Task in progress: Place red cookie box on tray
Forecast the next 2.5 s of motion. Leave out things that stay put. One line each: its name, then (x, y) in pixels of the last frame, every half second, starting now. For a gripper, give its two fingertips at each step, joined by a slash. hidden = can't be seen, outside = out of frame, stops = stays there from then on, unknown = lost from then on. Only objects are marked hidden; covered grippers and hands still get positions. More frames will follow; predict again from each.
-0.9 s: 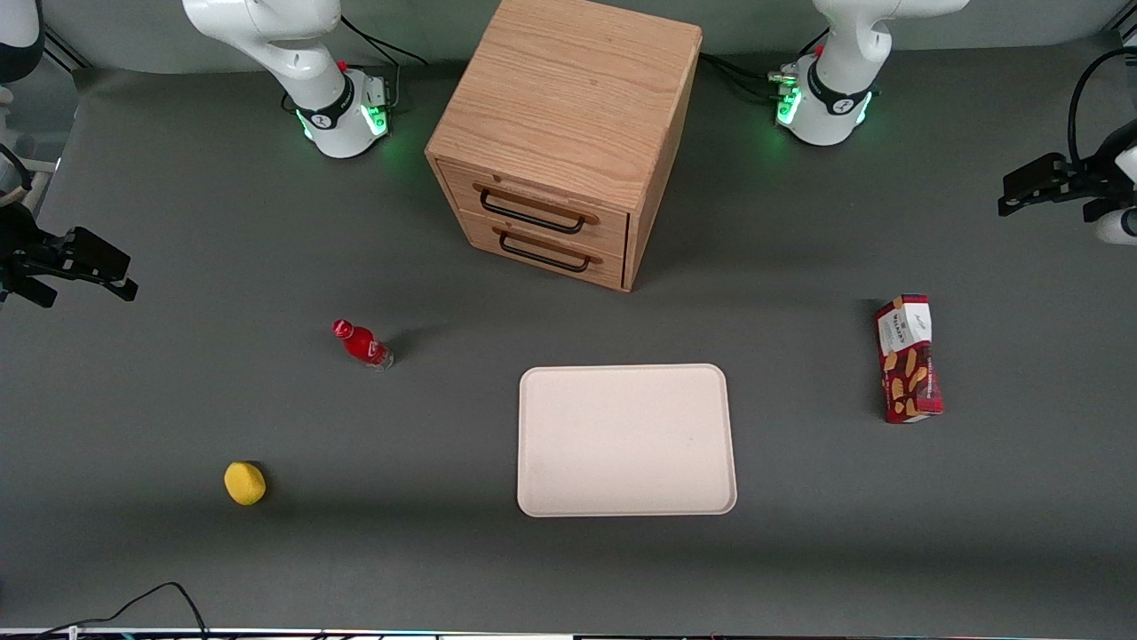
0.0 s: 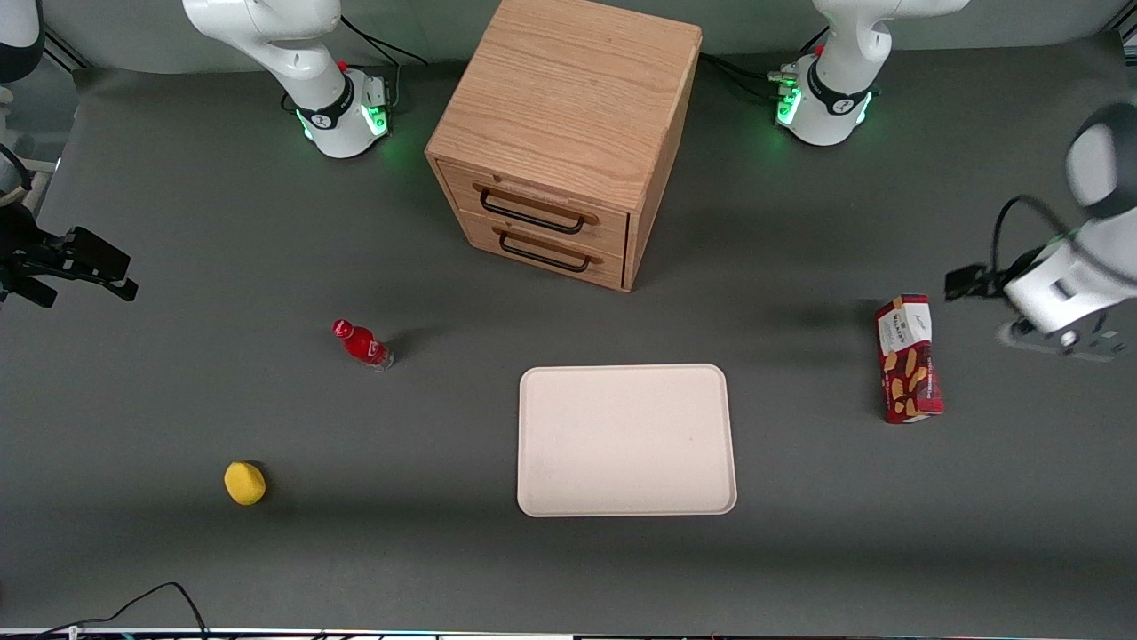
red cookie box: (908, 359) (908, 359) (910, 359) (842, 358) (773, 356) (733, 400)
right gripper: (945, 295)/(949, 284) (888, 342)/(927, 340) (892, 345)/(926, 350) (822, 345)/(858, 349) (750, 345)/(789, 347) (710, 391)/(750, 392)

